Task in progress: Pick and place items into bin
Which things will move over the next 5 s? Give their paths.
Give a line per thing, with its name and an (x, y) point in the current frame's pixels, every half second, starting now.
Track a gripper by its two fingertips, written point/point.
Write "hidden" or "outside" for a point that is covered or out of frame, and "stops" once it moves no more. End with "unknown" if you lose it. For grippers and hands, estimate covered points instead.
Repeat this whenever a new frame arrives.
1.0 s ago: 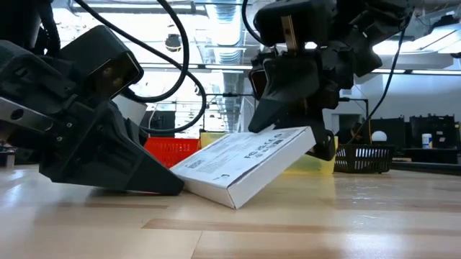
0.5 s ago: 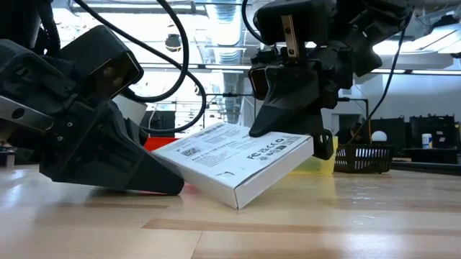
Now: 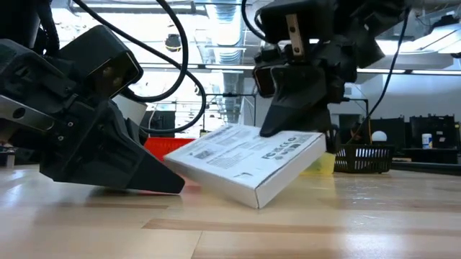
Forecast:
white cardboard box: (245, 160) (292, 111) (334, 101) (343, 118) (351, 134) (358, 149) stops
robot's left gripper: (170, 207)/(170, 207) (171, 206)/(171, 206) (172, 204)/(172, 204) (173, 203)/(173, 203) (170, 203)/(170, 203) (170, 203)/(170, 203) (192, 88)/(192, 88) outside (140, 46)/(140, 46) (136, 64)/(136, 64) (135, 51)/(135, 51)
robot's right gripper: (267, 139)/(268, 141) (301, 90)/(302, 91) (343, 86)/(344, 87) (349, 102)/(350, 103) (350, 120)/(352, 120) (346, 120)/(354, 122) (332, 39)/(335, 46) (354, 5)/(353, 12) (352, 26)/(345, 35) (347, 63)/(344, 70) (349, 73)/(346, 81)

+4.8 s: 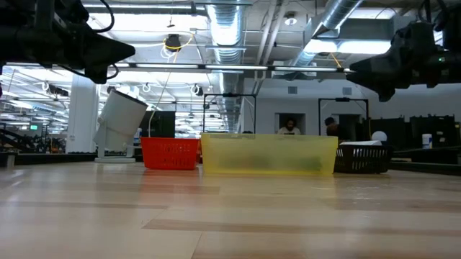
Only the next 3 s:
robot's left gripper: (135, 51)/(135, 51) (134, 61)/(134, 61) (115, 120)/(115, 120) (121, 82)/(121, 82) stops

